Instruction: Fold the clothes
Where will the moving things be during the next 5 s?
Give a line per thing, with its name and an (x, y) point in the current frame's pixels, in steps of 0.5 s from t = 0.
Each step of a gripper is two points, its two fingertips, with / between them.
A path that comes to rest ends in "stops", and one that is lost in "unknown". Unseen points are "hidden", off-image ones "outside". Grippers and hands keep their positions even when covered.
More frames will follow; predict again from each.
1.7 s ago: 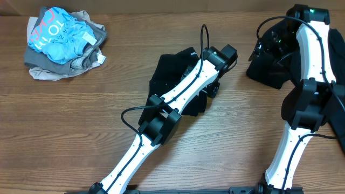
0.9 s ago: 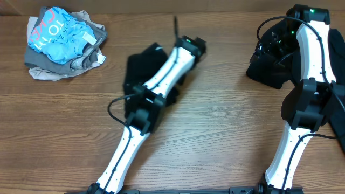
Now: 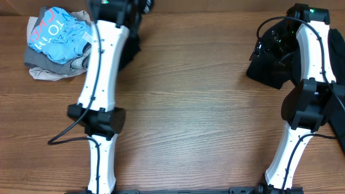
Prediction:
folded black garment: (115, 41) hidden hidden (47, 22) (56, 35) (58, 33) stops
robot's left gripper: (114, 23)/(116, 23) outside outside (49, 21)/(55, 24) (91, 27)/(113, 39) (118, 27)/(140, 35) (130, 27)/(154, 23) stops
robot's right gripper: (251, 60)/(273, 71) (251, 62)/(273, 73) (250, 64)/(272, 76) (248, 64)/(270, 75) (248, 63)/(270, 75) (254, 57)/(276, 66) (270, 36)/(304, 44) (254, 40)/(279, 46) (260, 30)/(294, 31) (262, 41)/(301, 31) (242, 97)/(274, 87)

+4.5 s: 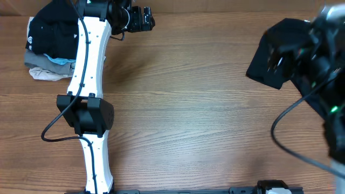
robot's left gripper: (130, 28)/(154, 23) (130, 28)/(154, 23) (130, 28)/(154, 23) (130, 28)/(154, 23) (130, 28)/(154, 23) (128, 26)/(153, 22) (97, 25)/(130, 25) (97, 86)/(128, 90) (93, 106)/(124, 109) (93, 110)/(123, 113) (96, 113)/(125, 116)
robot's right gripper: (262, 41)/(301, 31) (242, 97)/(274, 87) (237, 112)/(265, 104) (240, 113)/(269, 107) stops

